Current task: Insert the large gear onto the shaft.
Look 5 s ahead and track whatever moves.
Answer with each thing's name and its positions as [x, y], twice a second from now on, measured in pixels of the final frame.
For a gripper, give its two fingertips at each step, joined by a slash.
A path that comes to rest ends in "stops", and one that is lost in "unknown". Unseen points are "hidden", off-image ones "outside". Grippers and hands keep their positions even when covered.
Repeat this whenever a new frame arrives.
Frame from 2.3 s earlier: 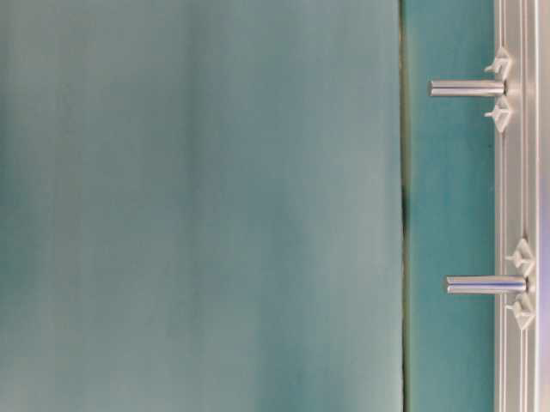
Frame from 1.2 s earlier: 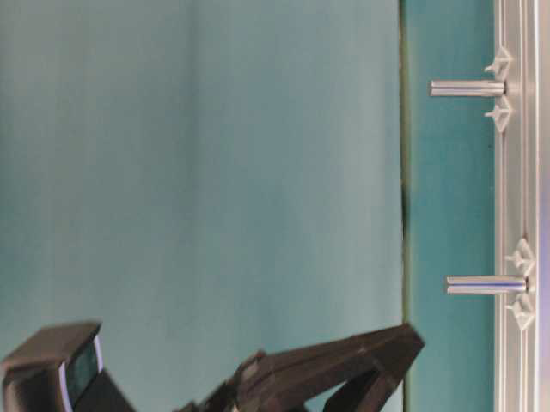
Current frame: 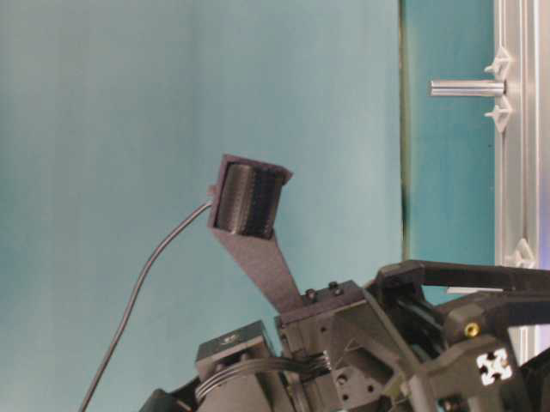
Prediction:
large blue gear: hidden hidden hidden hidden hidden hidden hidden [506, 154] [440, 122] [374, 90] [357, 74]
black robot gripper: outside outside outside outside outside outside outside [505, 155]/[478, 157] [437, 120]/[415, 122] [369, 84]/[352, 87] [351, 66]/[336, 68]

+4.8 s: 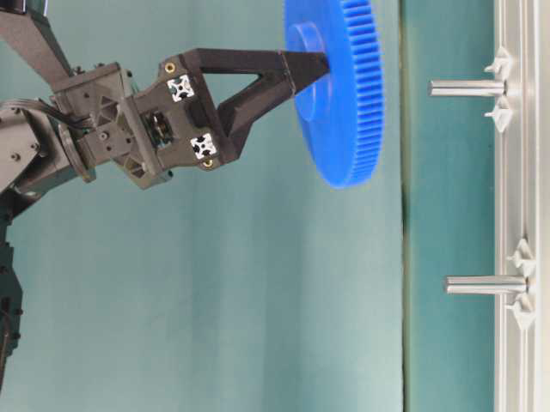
large blue gear: [333, 70] [394, 79] [421, 83] [425, 85] [430, 86] [431, 87] [431, 88] [487, 88] stops
black robot gripper: [327, 63]/[313, 65] [389, 71]/[373, 73] [417, 75]/[400, 76] [421, 76]/[405, 77] [425, 77]/[409, 79] [425, 70]/[408, 74] [424, 59]/[402, 65] [420, 75]/[401, 79] [281, 105]/[271, 108] [229, 199]/[220, 199] [220, 309]/[210, 298]

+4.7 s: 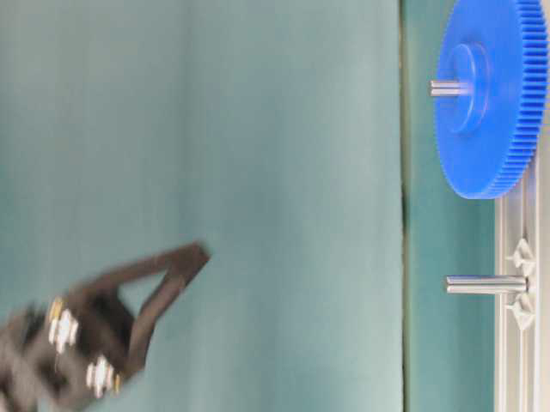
black robot gripper: [206, 252]/[198, 249] [231, 356]/[220, 338] outside outside outside outside outside outside outside outside outside

